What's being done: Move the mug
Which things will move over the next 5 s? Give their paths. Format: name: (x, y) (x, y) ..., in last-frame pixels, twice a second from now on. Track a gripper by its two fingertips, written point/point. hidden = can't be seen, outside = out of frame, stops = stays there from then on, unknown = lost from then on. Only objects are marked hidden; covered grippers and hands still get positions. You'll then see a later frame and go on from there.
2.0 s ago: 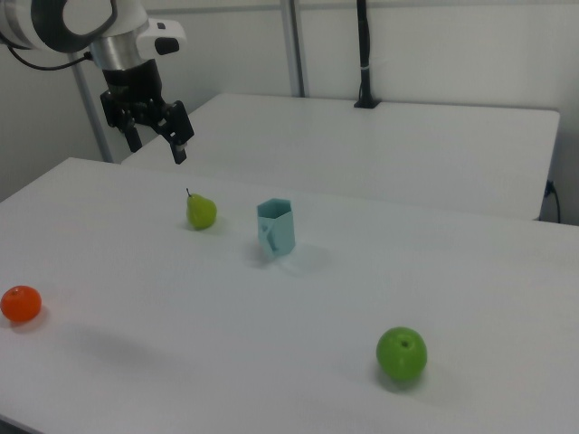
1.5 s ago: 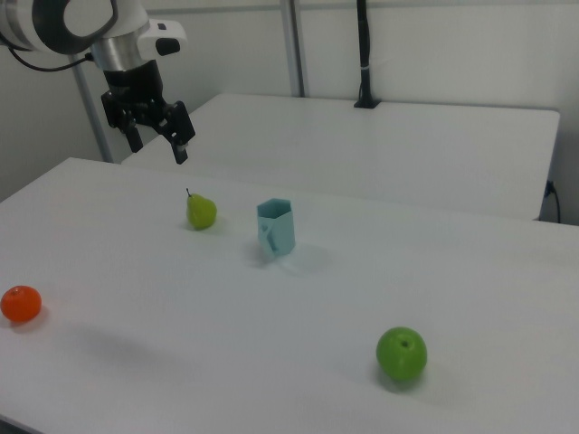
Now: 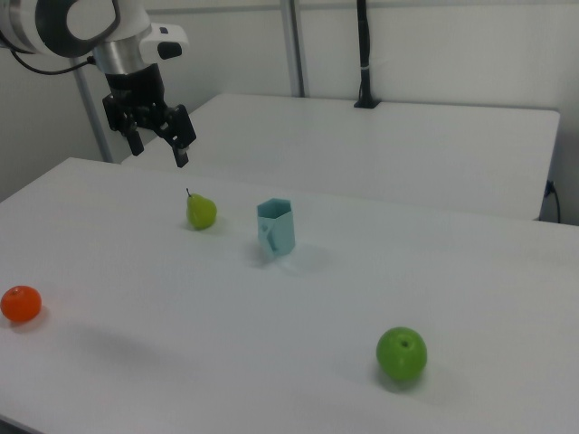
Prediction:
gripper: (183, 164)/(142, 154) (193, 163)/(153, 153) (213, 165)/(182, 156) (230, 182)/(205, 174) (250, 201)/(225, 193) (266, 222)/(242, 214) (274, 233)/(250, 226) (279, 240)/(256, 233) (279, 244)/(256, 237) (281, 247)/(258, 240) (281, 250)/(263, 246)

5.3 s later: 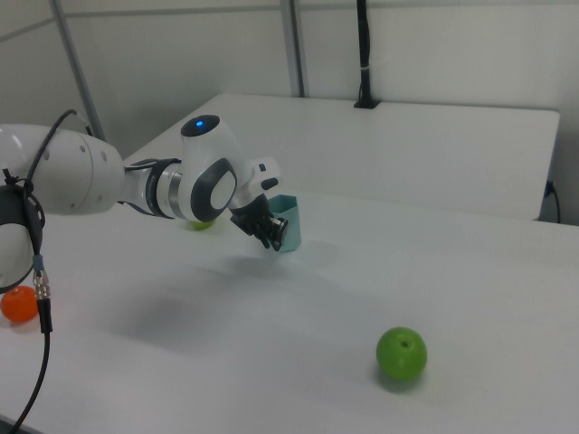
light blue mug: (282, 223) (283, 222) (278, 188) (255, 181) (219, 197) (201, 224) (202, 264) (201, 282) (200, 290) stops
gripper: (278, 248)/(270, 246) (279, 247)/(271, 245) (278, 215)/(270, 213) (249, 180)/(240, 178) (208, 194)/(198, 192) (189, 256)/(179, 253) (192, 290)/(183, 288) (194, 312)/(185, 310) (195, 313)/(184, 310) (200, 320)/(175, 314) (192, 288)/(154, 281)

